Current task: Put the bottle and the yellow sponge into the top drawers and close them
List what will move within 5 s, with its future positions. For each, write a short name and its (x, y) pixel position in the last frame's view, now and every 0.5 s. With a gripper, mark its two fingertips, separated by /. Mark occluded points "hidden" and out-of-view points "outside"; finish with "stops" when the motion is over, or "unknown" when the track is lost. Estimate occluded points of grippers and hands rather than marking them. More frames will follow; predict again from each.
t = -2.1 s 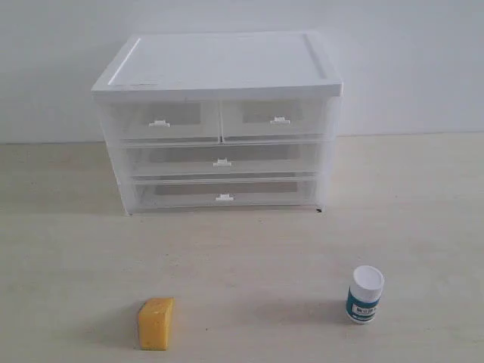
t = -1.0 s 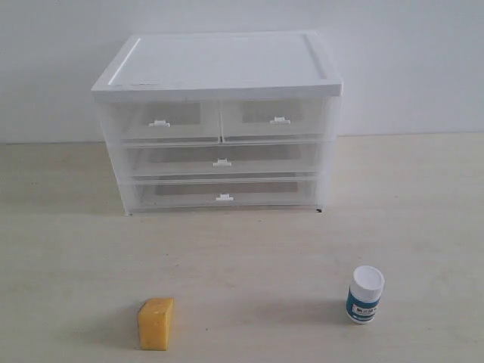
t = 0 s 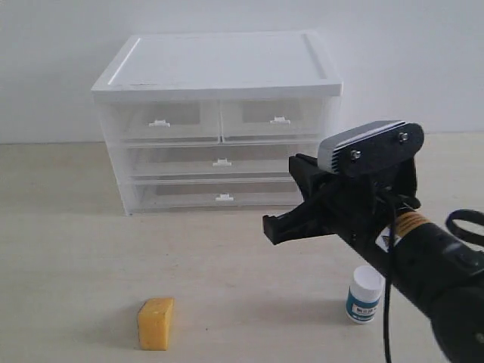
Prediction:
small clear plastic drawer: (272, 115) (272, 115) (272, 115) (272, 115) (272, 115) (272, 115) (272, 115) (272, 115) (272, 115) (276, 119) (280, 128)
robot's right gripper: (298, 162)/(298, 162) (266, 161)/(299, 153) (254, 141)/(301, 133) (253, 136)/(299, 129) (264, 128)/(309, 122) (257, 118)/(302, 112) (270, 127)/(314, 122) (272, 122)/(308, 118) (273, 123)/(292, 121) (279, 132)/(298, 128) (275, 147)/(296, 144)

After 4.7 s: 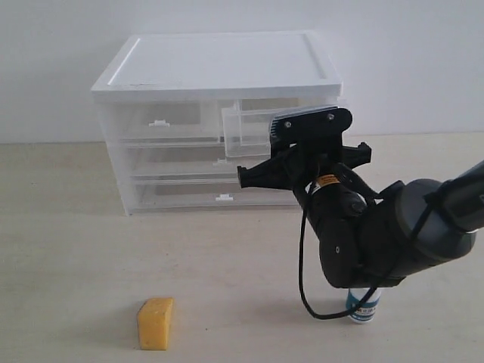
white bottle with teal label: (365, 295) (365, 295) hidden hidden hidden hidden (365, 295) (365, 295) (362, 289) (315, 243) (267, 162)
small clear plastic drawer: (279, 123) (281, 131) (280, 135) (279, 138) stops
robot's right gripper: (279, 138)/(299, 134) (276, 152)/(297, 148) (274, 166)/(295, 162) (279, 186)/(279, 186) (241, 220)/(274, 205) (234, 280)/(258, 252) (344, 267)/(384, 231) (344, 288)/(388, 260) (350, 292)/(373, 277) (314, 250)/(339, 235) (248, 132)/(275, 131)

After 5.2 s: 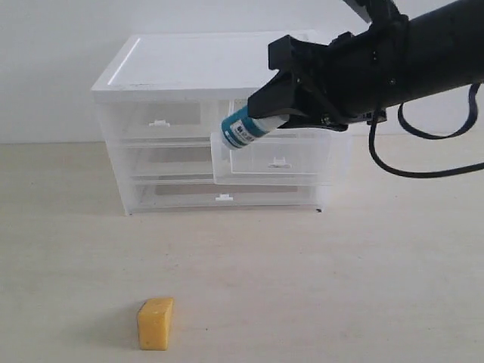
white bottle with teal label: (254, 125) (246, 108) (259, 111) (259, 144) (259, 144) (262, 144) (277, 147) (301, 156) (301, 156) (301, 156) hidden
robot's right gripper: (250, 105)/(273, 115) (249, 91)/(263, 109) (262, 86)/(276, 105) (265, 83)/(292, 110) (228, 98)/(229, 98) (224, 132)/(225, 131) (254, 128)/(255, 128) (275, 131)/(276, 130) (294, 115)/(295, 114) (297, 158)/(297, 157) (291, 179)/(291, 178)

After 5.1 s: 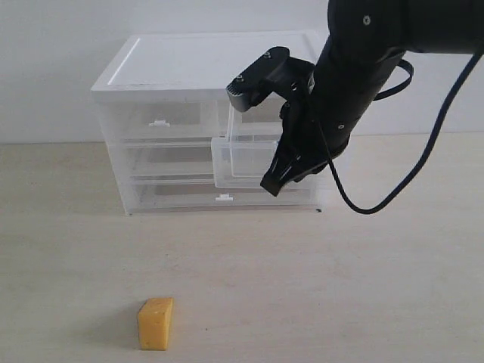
white bottle with teal label: hidden hidden hidden (305, 144) hidden hidden hidden (296, 115) stops
small clear plastic drawer: (279, 143) (281, 140) (283, 138) (285, 137) (284, 136) (279, 123) (274, 116) stops
robot's right gripper: (292, 173)/(293, 172) (309, 163)/(310, 162) (309, 164)/(310, 163) (303, 141)/(308, 135) (296, 169)/(296, 169) (294, 122)/(294, 122) (293, 119)/(293, 119) (335, 160)/(335, 160) (406, 159)/(406, 159) (453, 141)/(453, 141) outside

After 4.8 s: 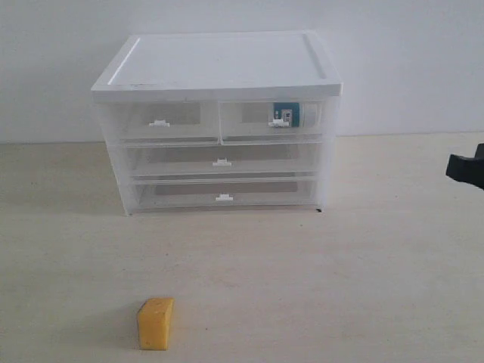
robot's left gripper: outside outside outside outside outside (32, 136)/(31, 110) (123, 158)/(124, 128) (138, 143)/(138, 114) (158, 137)/(158, 112) (158, 129)/(158, 125) (152, 141)/(152, 138)
robot's right gripper: (482, 151)/(482, 151) outside outside outside outside outside stops

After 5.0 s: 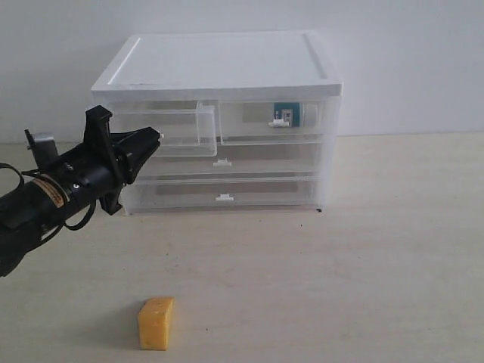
small clear plastic drawer: (158, 126) (157, 135) (155, 147) (151, 157) stops
robot's left gripper: (152, 141)/(152, 138) (157, 162)/(157, 159) (154, 183)/(154, 179) (166, 212)/(170, 199) (202, 258)/(204, 255) (129, 244)/(132, 244) outside outside (91, 304)/(117, 309) (130, 317)/(174, 330) (133, 314)/(177, 322)

